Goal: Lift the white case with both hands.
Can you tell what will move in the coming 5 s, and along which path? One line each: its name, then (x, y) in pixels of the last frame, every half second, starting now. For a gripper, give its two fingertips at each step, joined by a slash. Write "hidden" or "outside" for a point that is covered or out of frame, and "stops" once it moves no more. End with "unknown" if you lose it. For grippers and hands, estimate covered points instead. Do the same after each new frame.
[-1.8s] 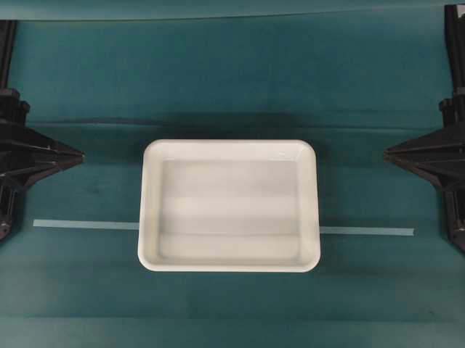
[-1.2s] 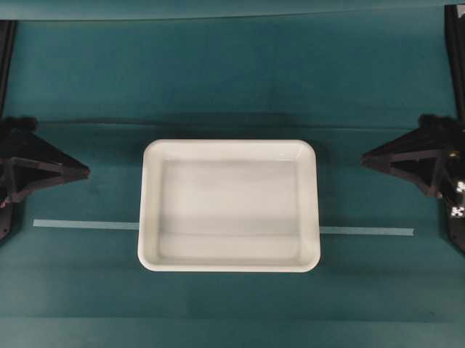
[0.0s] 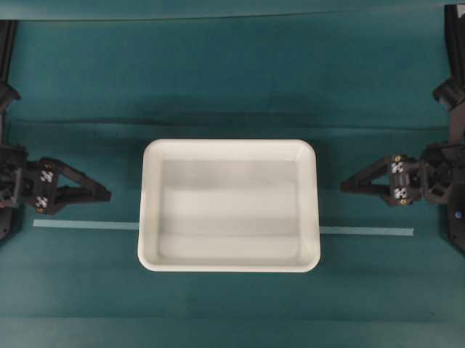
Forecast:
white plastic case: (230, 205) (230, 205) (230, 205) (230, 205) (230, 205) (230, 206) (230, 206) (230, 205) (232, 205) (237, 198) (232, 190)
robot's left gripper: (107, 189)/(115, 196) (105, 181)/(119, 185) (121, 191)/(137, 197) (133, 192)/(151, 198) (147, 191)/(165, 196) (149, 192)/(162, 196) (152, 195)/(154, 195) (150, 193)/(152, 193) (151, 190)/(154, 191) (146, 185)/(148, 184) (133, 172)/(135, 171)
robot's right gripper: (339, 186)/(352, 182) (331, 192)/(350, 194) (314, 192)/(334, 196) (303, 184)/(323, 190) (297, 184)/(317, 190) (300, 185)/(315, 191) (306, 193)/(310, 194) (306, 194)/(310, 196) (312, 191)/(317, 194) (329, 182)/(333, 184) (334, 174)/(339, 177)

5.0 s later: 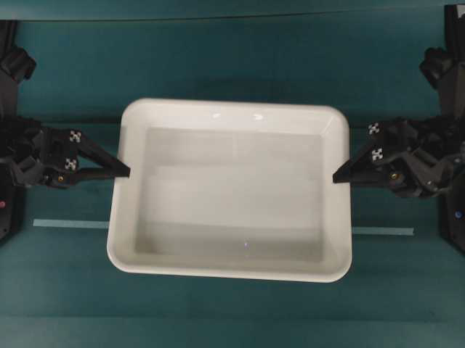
white plastic case: (232, 191) (232, 178) (234, 162) (237, 157) (235, 165) (231, 175) (227, 186) (228, 190) (230, 195) (227, 196) (225, 197)
robot's left gripper: (133, 173)/(135, 172) (128, 158)/(130, 157) (112, 142)/(113, 139) (112, 135)/(113, 132) (115, 139)/(116, 136) (123, 159)/(125, 158) (120, 174)/(122, 173) (129, 184)/(131, 183) (133, 188)/(136, 187) (137, 192)/(139, 191) (131, 185)/(134, 185)
robot's right gripper: (334, 175)/(338, 177) (344, 162)/(348, 165) (361, 141)/(363, 145) (367, 136)/(370, 141) (369, 135)/(372, 140) (341, 157)/(345, 160) (331, 174)/(336, 176) (323, 184)/(328, 186) (318, 181)/(323, 182) (315, 184)/(321, 184) (312, 186)/(317, 187)

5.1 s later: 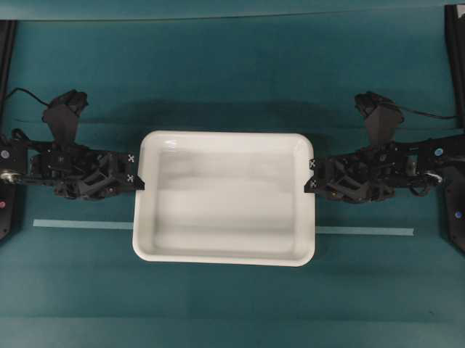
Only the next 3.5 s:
robot's left gripper: (131, 186)/(133, 186) (134, 186)/(137, 185) (136, 185)/(142, 184) (127, 186)/(161, 179) (131, 166)/(158, 164) (118, 139)/(126, 164) (84, 125)/(76, 176) (52, 114)/(42, 175)
robot's right gripper: (311, 187)/(317, 188) (312, 185)/(318, 186) (305, 184)/(332, 187) (304, 179)/(336, 183) (312, 166)/(338, 166) (337, 148)/(349, 124) (374, 161)/(376, 111) (408, 175)/(403, 117)

